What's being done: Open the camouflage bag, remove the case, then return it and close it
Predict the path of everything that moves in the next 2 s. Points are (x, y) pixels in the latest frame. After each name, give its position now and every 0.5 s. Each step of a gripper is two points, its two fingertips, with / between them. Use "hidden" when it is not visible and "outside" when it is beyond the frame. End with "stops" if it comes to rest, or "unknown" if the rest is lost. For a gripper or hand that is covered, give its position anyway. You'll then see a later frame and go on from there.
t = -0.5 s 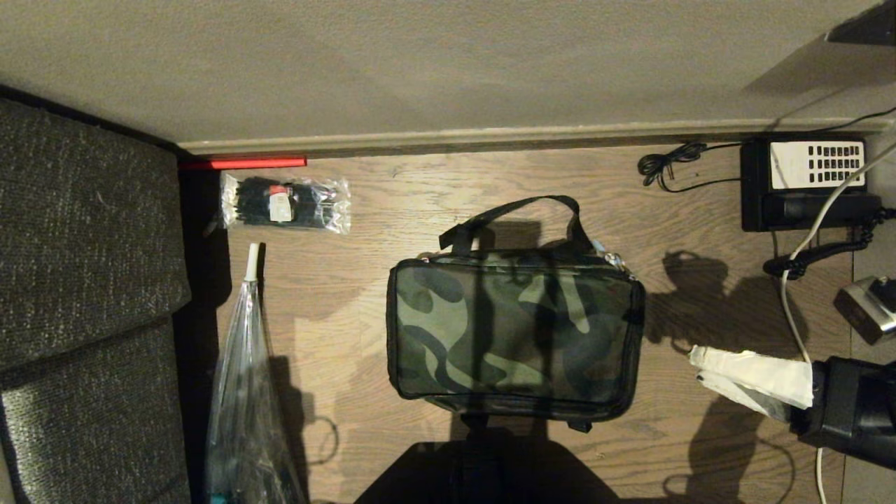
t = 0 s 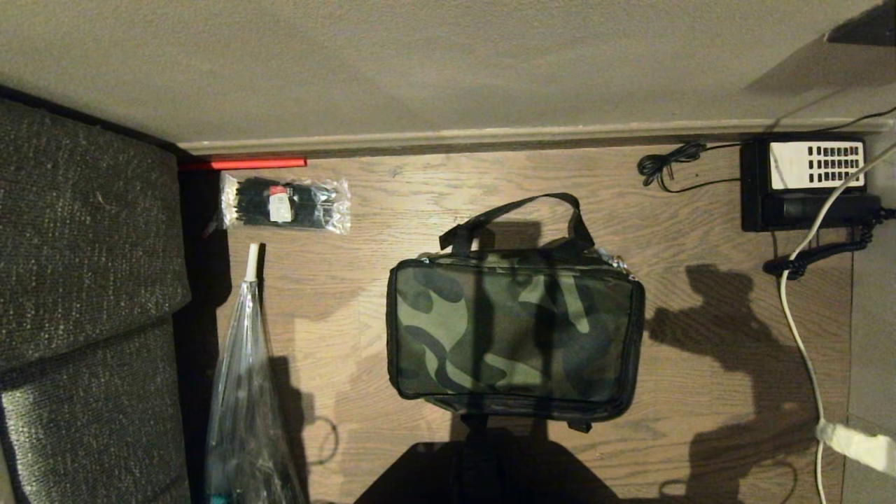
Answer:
robot's right gripper: (835, 415)/(835, 415) outside outside stops

